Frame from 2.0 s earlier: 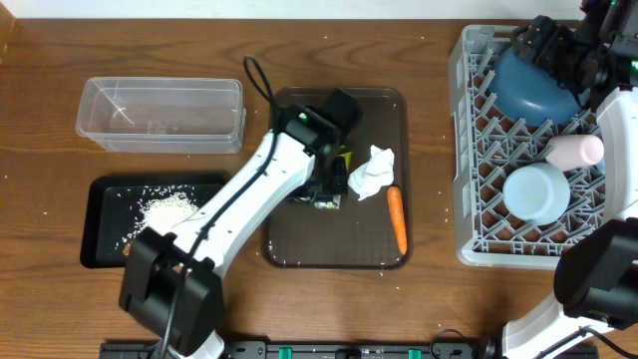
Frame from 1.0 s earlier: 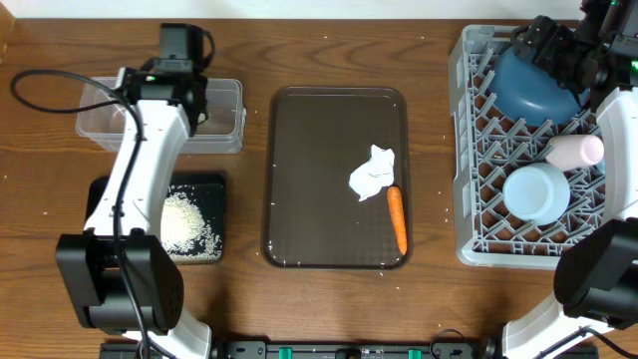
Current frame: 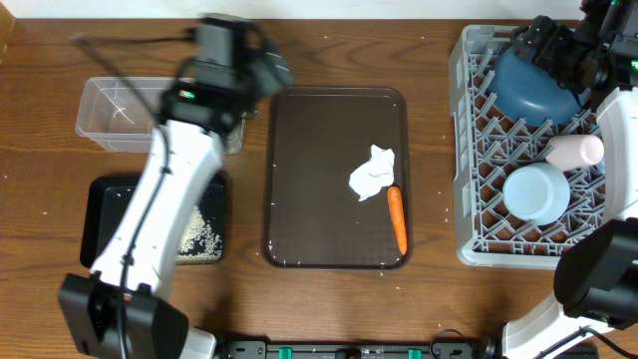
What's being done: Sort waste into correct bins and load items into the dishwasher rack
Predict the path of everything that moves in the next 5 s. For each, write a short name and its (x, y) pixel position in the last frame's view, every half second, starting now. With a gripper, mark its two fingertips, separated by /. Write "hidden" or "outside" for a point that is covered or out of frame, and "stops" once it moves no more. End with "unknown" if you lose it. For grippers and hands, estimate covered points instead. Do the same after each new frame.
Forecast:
crumpled white napkin: (372, 173) (372, 173) (372, 173) (371, 173) (369, 174) (368, 175) (366, 176) (307, 107) (180, 90) (182, 100) (180, 108)
robot's left gripper: (245, 82)/(290, 61) (330, 137)/(372, 159) (344, 133)/(382, 156) (355, 157)/(390, 179) (364, 161)/(386, 173) (366, 165)/(382, 174) (370, 169)/(371, 169) (292, 84)/(293, 84) (169, 82)/(170, 81) (172, 97)/(173, 96) (164, 117)/(177, 83)

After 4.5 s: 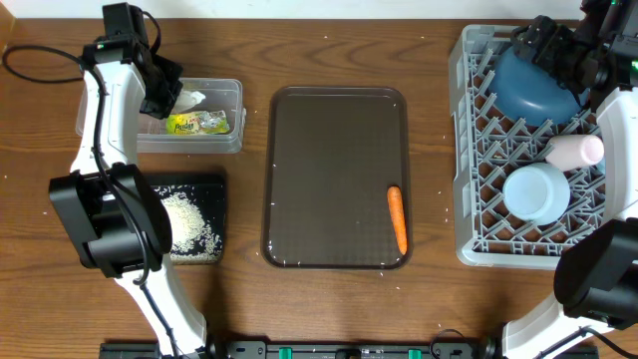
crumpled white napkin: (182, 100) (180, 108) (177, 117) hidden (176, 119) stops
orange carrot: (397, 218) (397, 218) (397, 218) (397, 218) (397, 218) (396, 219) (393, 220) (375, 230) (362, 247) (361, 251) (363, 244)
robot's left gripper: (172, 97)/(173, 96) (164, 117)/(177, 83) (165, 94)/(188, 61) (312, 129)/(356, 126) (368, 195)/(408, 202) (367, 212)/(407, 211) (364, 211)/(401, 207) (332, 204)/(361, 197) (335, 223)/(365, 216) (293, 214)/(323, 209) (314, 222)/(348, 224)

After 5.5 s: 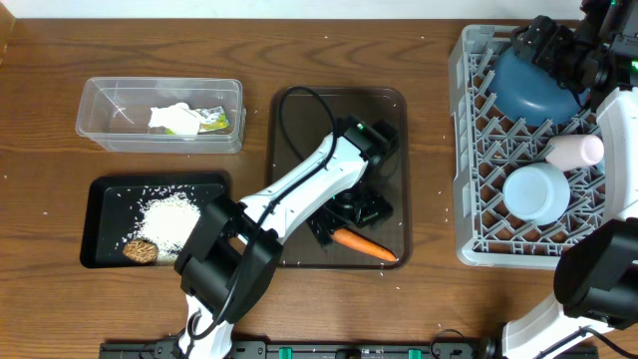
orange carrot: (363, 244) (364, 245) (364, 245) (365, 243) (369, 233) stops
robot's left gripper: (330, 251)/(372, 231) (356, 260)/(384, 225) (357, 257)/(382, 222) (351, 248)/(372, 218) (342, 226)/(353, 205) (312, 190)/(323, 172) (312, 213)/(344, 178) (363, 239)/(389, 208) (369, 246)/(385, 225) (362, 242)/(376, 222) (362, 237)/(372, 223)

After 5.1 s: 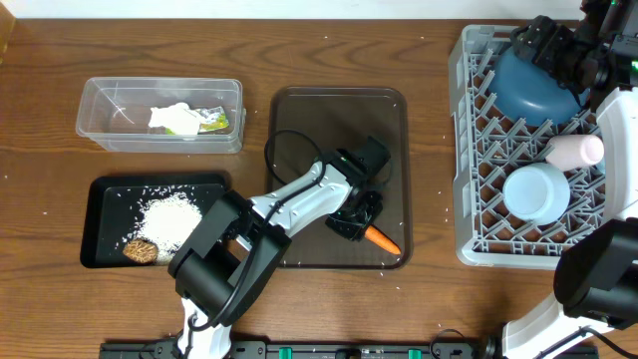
orange carrot: (370, 232) (369, 230) (336, 192) (249, 183) (166, 184) (167, 206) (171, 213) stops
robot's left gripper: (362, 236)/(372, 223) (361, 230)/(368, 222) (326, 188)/(332, 179) (228, 170)/(231, 159) (150, 188)/(151, 178) (157, 212)/(158, 201) (157, 227)/(160, 197) (147, 221)/(152, 189) (109, 200)/(119, 146) (92, 212)/(103, 157) (92, 212)/(103, 157)
robot's right gripper: (515, 35)/(554, 60) (515, 35)/(554, 60) (515, 35)/(554, 60) (515, 35)/(554, 60) (515, 35)/(554, 60) (515, 35)/(554, 60) (515, 35)/(554, 60) (515, 35)/(554, 60) (515, 35)/(554, 60) (515, 35)/(554, 60) (492, 54)/(522, 83)

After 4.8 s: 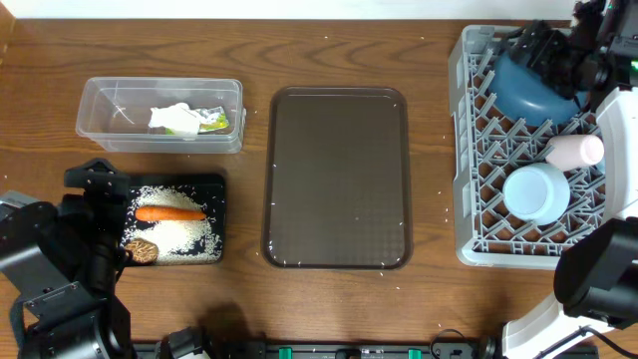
robot's right gripper: (501, 42)/(534, 68) (484, 88)/(526, 112) (438, 131)/(495, 142) (452, 135)/(513, 149) (463, 120)/(527, 127) (483, 127)/(544, 126) (482, 180)/(540, 178) (475, 196)/(531, 195) (476, 202)/(531, 204) stops

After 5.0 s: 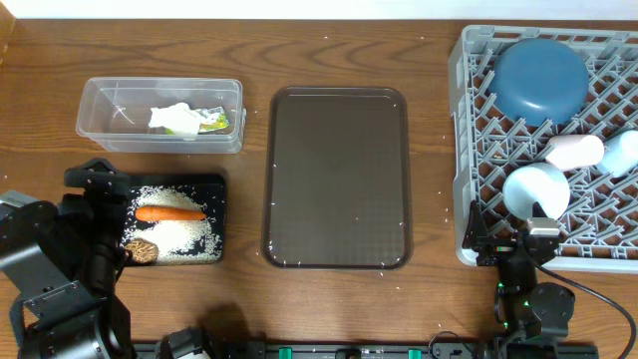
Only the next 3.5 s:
robot's left gripper: (92, 212)/(103, 157) (110, 225)/(132, 172) (154, 186)/(207, 173) (166, 198)/(218, 192) (172, 205)/(224, 201) (184, 203)/(236, 204) stops

